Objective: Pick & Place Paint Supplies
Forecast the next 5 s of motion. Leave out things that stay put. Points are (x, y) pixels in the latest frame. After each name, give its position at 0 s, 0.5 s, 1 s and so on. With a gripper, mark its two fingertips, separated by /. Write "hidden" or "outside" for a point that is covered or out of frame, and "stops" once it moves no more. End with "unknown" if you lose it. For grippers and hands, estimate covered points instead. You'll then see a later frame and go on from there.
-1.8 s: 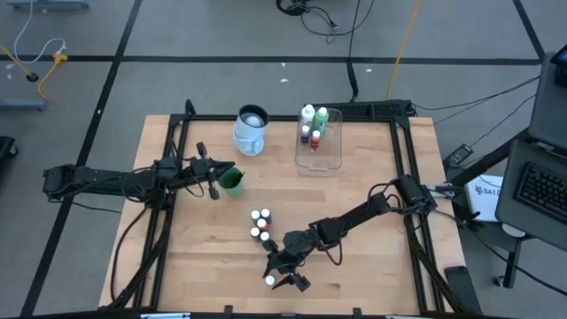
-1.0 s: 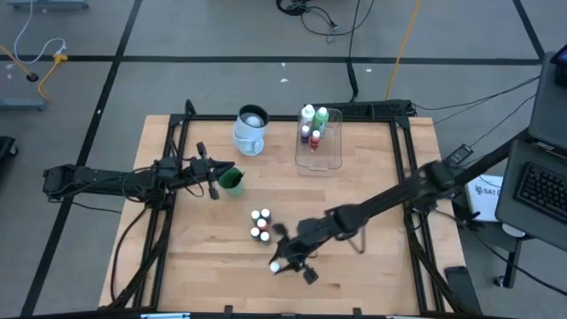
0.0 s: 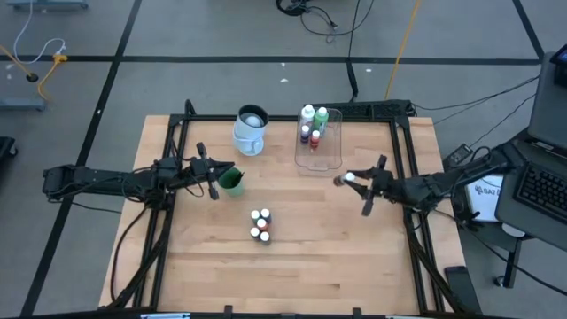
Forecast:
brown paint bottle with white cap: (344, 179) (325, 146) (323, 144) (326, 141) stops
robot's right gripper: (346, 178)/(349, 172) (325, 142)/(329, 136) (318, 138)/(323, 133) (321, 134)/(325, 130) (323, 132)/(328, 129) (323, 132)/(328, 129) (322, 136)/(326, 132) (322, 131)/(329, 126) (332, 147)/(335, 139) (359, 162)/(359, 161) (358, 170)/(358, 170)

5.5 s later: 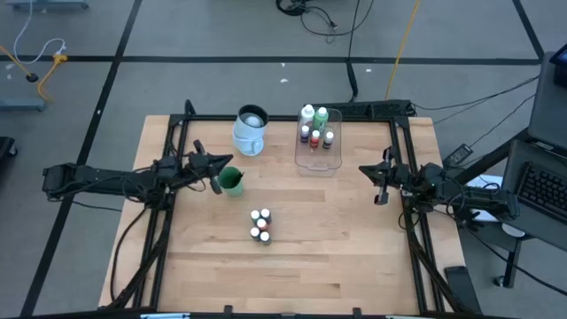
robot's left gripper: (233, 154)/(233, 154) (250, 184)/(250, 184) (267, 210)/(267, 211) (273, 229)/(267, 242) (274, 232)/(265, 246) (272, 232)/(264, 246) (269, 234)/(263, 243) (271, 236)/(267, 241) (314, 158)/(312, 165) (310, 128)/(310, 134) (306, 134)/(306, 139)

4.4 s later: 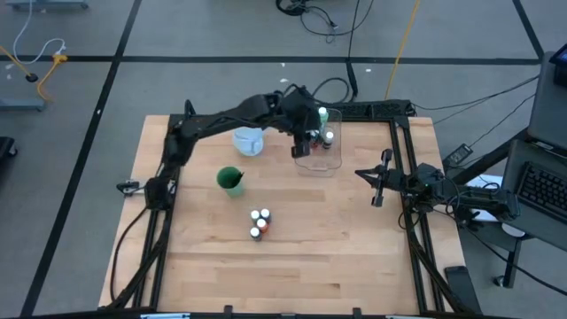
robot's left gripper: (313, 128)/(313, 134) (307, 134)/(307, 139) (305, 135)/(305, 141) (303, 139)/(303, 144) (305, 137)/(305, 148) (287, 135)/(289, 149) (233, 142)/(233, 144) (249, 180)/(249, 180) (236, 168)/(236, 168) stops
robot's right gripper: (355, 174)/(355, 174) (355, 174)/(355, 174) (355, 174)/(355, 174) (355, 174)/(355, 174) (355, 174)/(355, 174) (354, 174)/(354, 174) (354, 175)/(354, 174) (354, 174)/(354, 174) (355, 174)/(355, 174) (343, 170)/(343, 170) (290, 188)/(290, 187)

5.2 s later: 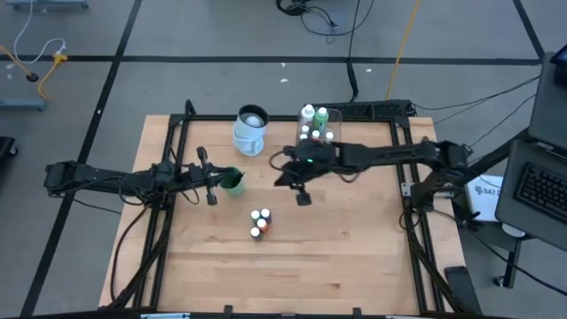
dark blue paint bottle with white cap: (267, 216) (267, 216) (267, 216) (267, 216) (265, 215) (278, 200) (291, 185) (306, 167) (320, 145) (316, 145) (313, 145)
robot's right gripper: (276, 185)/(275, 184) (268, 212)/(263, 201) (266, 220)/(259, 209) (266, 221)/(260, 211) (265, 219)/(259, 209) (265, 218)/(260, 210) (272, 205)/(269, 199) (308, 165)/(307, 157) (318, 145)/(319, 139) (309, 142)/(312, 136) (308, 143)/(311, 138)

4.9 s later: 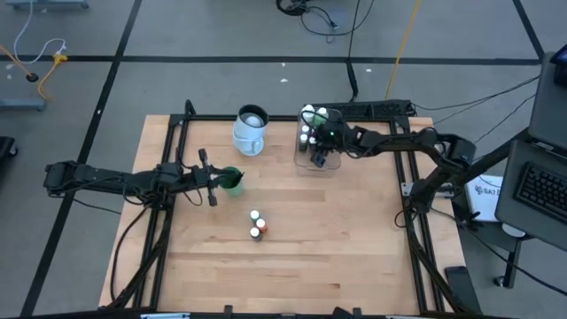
robot's left gripper: (235, 171)/(235, 172) (235, 171)/(235, 172) (235, 171)/(235, 172) (235, 171)/(235, 172) (235, 171)/(235, 172) (235, 174)/(235, 175) (247, 177)/(247, 178) (265, 209)/(264, 210) (264, 201)/(263, 205) (260, 203)/(254, 214) (261, 209)/(253, 220)
robot's right gripper: (308, 143)/(311, 138) (307, 142)/(312, 135) (309, 134)/(314, 126) (304, 191)/(303, 186) (344, 167)/(344, 166) (354, 180)/(354, 179) (353, 181)/(353, 181) stops

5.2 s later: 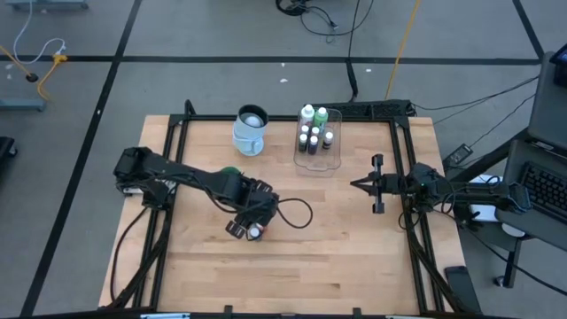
robot's left gripper: (261, 210)/(253, 220) (256, 206)/(249, 216) (260, 209)/(253, 219) (259, 209)/(252, 219) (259, 209)/(253, 219) (258, 209)/(255, 214) (275, 187)/(273, 193) (319, 142)/(318, 148) (323, 133)/(322, 139) (308, 141)/(307, 146) (302, 141)/(301, 146)

